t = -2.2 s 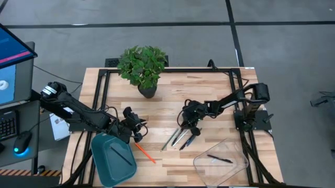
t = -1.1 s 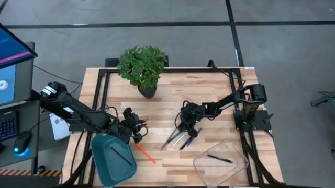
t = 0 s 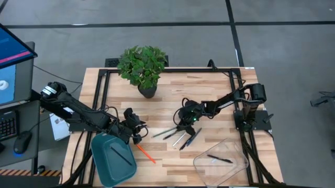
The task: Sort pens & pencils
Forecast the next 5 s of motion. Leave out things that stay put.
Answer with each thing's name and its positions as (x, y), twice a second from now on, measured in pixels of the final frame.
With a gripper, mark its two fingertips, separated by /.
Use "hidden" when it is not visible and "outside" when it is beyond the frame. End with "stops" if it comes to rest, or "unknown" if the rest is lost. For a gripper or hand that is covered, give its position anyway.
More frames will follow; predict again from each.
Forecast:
robot's left gripper: (146, 122)/(147, 125) (151, 125)/(151, 127) (153, 131)/(153, 133) (155, 133)/(155, 135) (156, 133)/(157, 135) (157, 131)/(157, 133) (157, 132)/(157, 134) (159, 133)/(159, 135) (160, 135)/(160, 137) (160, 138)/(161, 140) (160, 137)/(161, 141)

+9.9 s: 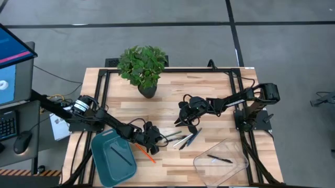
green pencil: (169, 136) (169, 136) (171, 135) (169, 131) (166, 128) (161, 126) (156, 124) (151, 135) (139, 144) (114, 139) (99, 137)
robot's left gripper: (160, 137)/(160, 137) (161, 137)/(161, 137) (163, 136)/(163, 137) (163, 135)/(163, 135) (160, 129)/(160, 129) (151, 120)/(151, 120) (146, 123)/(146, 123) (141, 136)/(141, 136) (130, 144)/(130, 144) (114, 153)/(114, 153) (101, 158)/(100, 158)
robot's right gripper: (176, 126)/(175, 123) (176, 126)/(175, 123) (179, 120)/(177, 117) (182, 121)/(181, 118) (182, 120)/(181, 116) (185, 118)/(184, 114) (185, 118)/(184, 115) stops

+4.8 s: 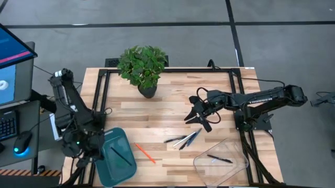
green pencil: (99, 137) (103, 143) (116, 158) (114, 161) (113, 163) stops
robot's left gripper: (104, 158)/(104, 158) (102, 155)/(102, 156) (103, 154)/(102, 155) (111, 146)/(111, 148) (124, 125)/(125, 127) (136, 123)/(136, 125) (147, 125)/(148, 127) (153, 128)/(153, 130) stops
robot's right gripper: (186, 123)/(184, 120) (183, 119)/(182, 116) (183, 119)/(182, 116) (183, 119)/(182, 115) (180, 115)/(179, 112) (178, 123)/(177, 120) (180, 135)/(179, 132) (181, 135)/(180, 132) (180, 137)/(179, 134) (179, 138)/(178, 135) (179, 141)/(179, 138)

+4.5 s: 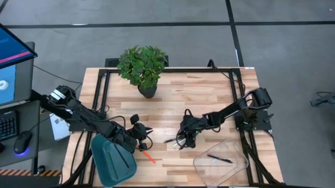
black pen: (175, 139) (175, 139) (175, 139) (175, 139) (174, 134) (174, 134) (174, 134) (174, 134) (174, 133) (174, 131) (174, 130)
robot's right gripper: (179, 138)/(178, 135) (179, 141)/(179, 138) (180, 139)/(179, 136) (180, 139)/(180, 136) (179, 133)/(179, 130) (179, 136)/(179, 133) (179, 136)/(179, 133) (180, 135)/(180, 132) (180, 133)/(180, 130) stops

